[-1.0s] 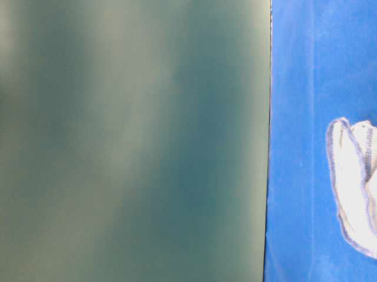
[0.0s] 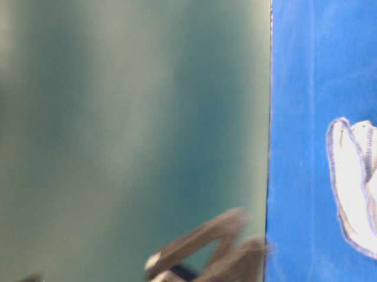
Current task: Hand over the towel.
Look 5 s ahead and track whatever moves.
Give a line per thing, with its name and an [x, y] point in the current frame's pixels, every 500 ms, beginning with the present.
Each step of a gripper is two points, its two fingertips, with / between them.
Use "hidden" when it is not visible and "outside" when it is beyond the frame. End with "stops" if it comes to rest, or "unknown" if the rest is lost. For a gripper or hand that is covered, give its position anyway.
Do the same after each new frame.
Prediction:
white towel with blue stripes: [361, 185] [360, 179] [359, 173] [265, 144] [153, 138] [104, 137] [111, 140] [142, 166] [159, 174] [157, 175] [154, 169]
left gripper: [270, 246]/[246, 214] [323, 229]/[311, 204] [376, 212]/[376, 194] [212, 170]/[208, 158] outside outside outside outside outside outside outside
right gripper: outside outside outside outside outside outside [84, 78]/[93, 74] [104, 167]/[123, 150] [122, 209]/[133, 184] [131, 207]/[136, 194] [133, 199]/[136, 192]

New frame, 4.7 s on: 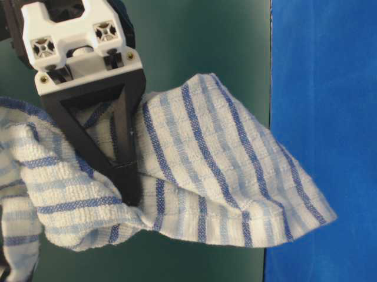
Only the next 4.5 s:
white towel with blue stripes: [156, 176] [153, 164] [165, 160] [318, 181] [349, 185] [350, 181] stops
right gripper: [134, 206]/[137, 199] [132, 193]/[135, 187] [155, 188]/[158, 183] [342, 188]/[343, 184] [376, 188]/[376, 182] [308, 171]/[305, 165] [166, 130]/[169, 124] [75, 94]/[90, 96] outside outside

